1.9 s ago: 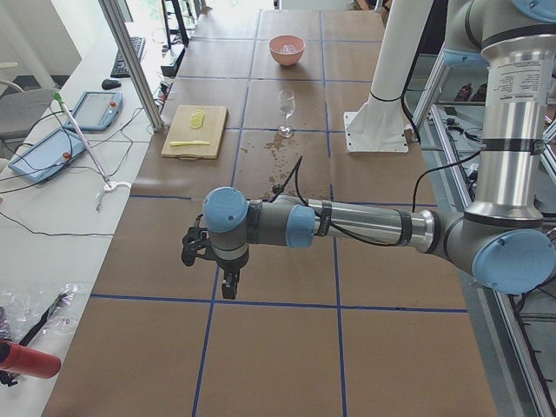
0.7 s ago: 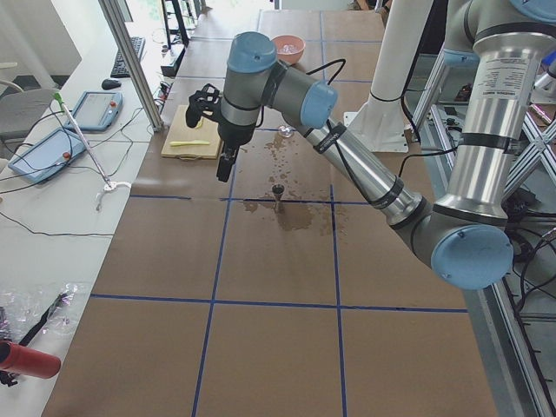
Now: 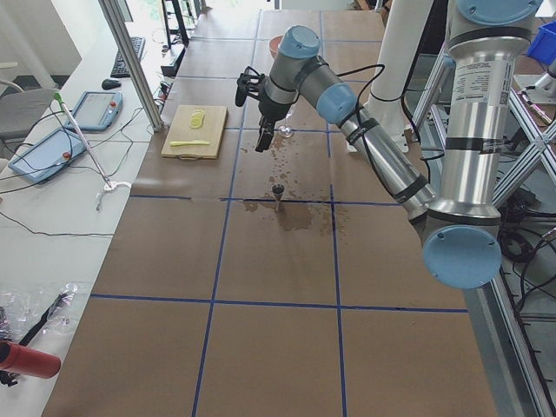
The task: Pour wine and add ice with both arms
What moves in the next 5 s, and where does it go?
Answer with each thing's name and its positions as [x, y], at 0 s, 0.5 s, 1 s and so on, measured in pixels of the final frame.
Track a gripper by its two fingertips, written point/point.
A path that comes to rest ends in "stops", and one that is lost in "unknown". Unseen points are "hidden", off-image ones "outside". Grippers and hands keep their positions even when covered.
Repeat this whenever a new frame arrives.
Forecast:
robot's left gripper: [260, 152]/[263, 129] [276, 166]/[276, 142] [283, 170]/[282, 147] [299, 178]/[295, 156] [308, 192]/[302, 171] [303, 205]/[298, 184] [296, 205]/[293, 185] [290, 204]/[288, 185] [284, 207]/[283, 188] [279, 210]/[277, 192] [277, 209]/[275, 194]

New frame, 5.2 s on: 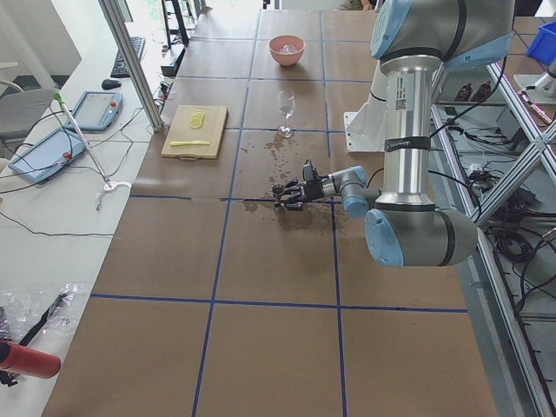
steel jigger: [278, 197] [275, 188] [271, 178] [268, 165] [266, 148] [264, 131] [267, 117] [273, 102] [280, 100] [286, 98] [286, 98]
robot's left gripper: [275, 206]/[274, 196] [273, 201]/[273, 197] [269, 186]/[269, 182] [262, 171]/[262, 167] [260, 156]/[260, 152] [259, 136]/[260, 133] [260, 120]/[262, 117] [269, 107]/[270, 104] [278, 105]/[279, 104] [281, 101]/[282, 100] [281, 101]/[282, 101]
robot's right gripper: [266, 12]/[269, 7] [267, 14]/[270, 9] [265, 22]/[269, 17] [267, 38]/[271, 32] [273, 42]/[277, 36] [279, 41]/[283, 35] [282, 41]/[288, 35] stops

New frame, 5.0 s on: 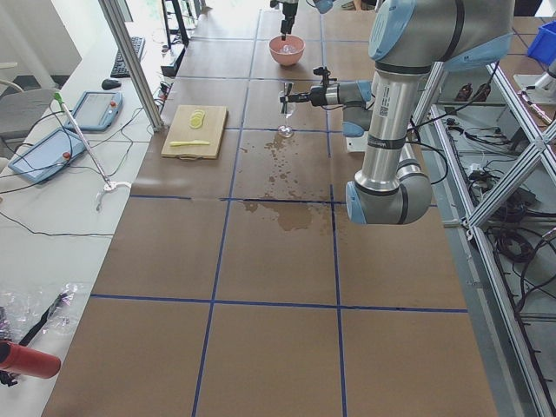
steel jigger: [286, 98] [285, 98] [283, 97] [282, 96] [281, 95] [281, 93] [280, 92] stops
robot's left gripper: [281, 101]/[282, 101] [279, 99]/[281, 100] [278, 99]/[280, 101] [277, 97]/[279, 100] [276, 96]/[277, 99] [277, 95]/[278, 99] [277, 92]/[277, 96] [276, 91]/[277, 95] [276, 89]/[277, 94] stops

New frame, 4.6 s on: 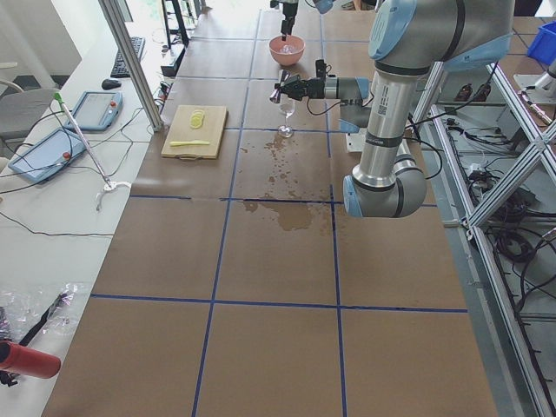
steel jigger: [280, 87] [277, 89] [275, 92] [269, 99] [267, 108] [268, 118] [268, 127] [268, 134] [268, 140] [268, 146] [268, 161]
robot's left gripper: [275, 88]/[276, 91] [274, 90]/[275, 91] [270, 95]/[272, 95] [263, 101]/[265, 100] [263, 115]/[265, 112] [263, 125]/[265, 123] [263, 131]/[266, 128] [264, 138]/[266, 135] [264, 145]/[266, 142] [264, 151]/[266, 148] [265, 162]/[267, 158]
robot's right gripper: [285, 43]/[290, 37] [285, 43]/[290, 37] [285, 43]/[290, 37] [285, 46]/[290, 39] [286, 48]/[291, 41] [287, 51]/[291, 44] [287, 53]/[290, 47] [287, 53]/[290, 48] [289, 52]/[290, 50] [288, 48]/[289, 46] [284, 37]/[285, 36]

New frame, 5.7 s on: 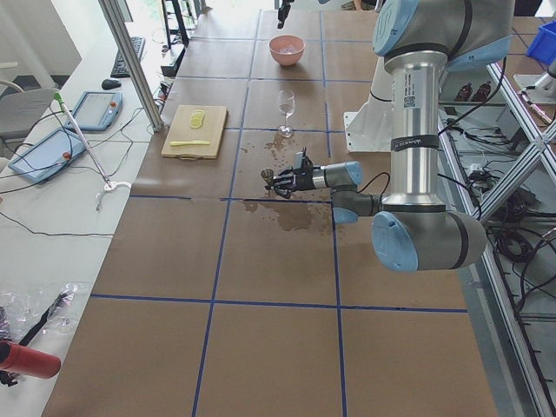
steel jigger: [268, 182] [271, 188] [272, 193] [273, 194] stops
robot's left gripper: [266, 188]/[267, 183] [269, 194]/[270, 190] [270, 197]/[270, 193] [271, 199]/[272, 195] [272, 199]/[273, 195] [272, 201]/[273, 194] [272, 204]/[275, 190] [277, 209]/[281, 191] [288, 209]/[294, 190] [304, 206]/[310, 187] [319, 197]/[325, 179]
robot's right gripper: [281, 31]/[282, 30] [280, 29]/[281, 29] [279, 28]/[279, 28] [278, 28]/[279, 28] [278, 28]/[279, 27] [278, 28]/[279, 27] [279, 27]/[279, 27] [279, 27]/[279, 26] [277, 25]/[278, 25] [275, 29]/[275, 29] [276, 42]/[276, 43]

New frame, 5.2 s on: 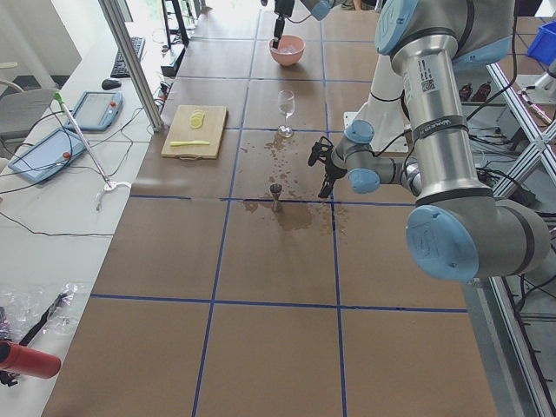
robot's left gripper: [320, 197]/[327, 179] [313, 196]/[321, 177] [311, 189]/[319, 170] [312, 184]/[320, 164] [306, 176]/[315, 156] [281, 162]/[291, 144] [244, 142]/[257, 127] [214, 153]/[227, 135] [198, 173]/[209, 153] [177, 215]/[192, 191] [188, 274]/[200, 243]
robot's right gripper: [276, 51]/[276, 52] [279, 70]/[279, 70] [286, 87]/[286, 86] [290, 91]/[290, 91] [290, 92]/[290, 91] [291, 88]/[292, 86] [289, 78]/[291, 76] [267, 60]/[269, 56] [251, 51]/[252, 42] [251, 32]/[249, 22] [266, 14]/[264, 7]

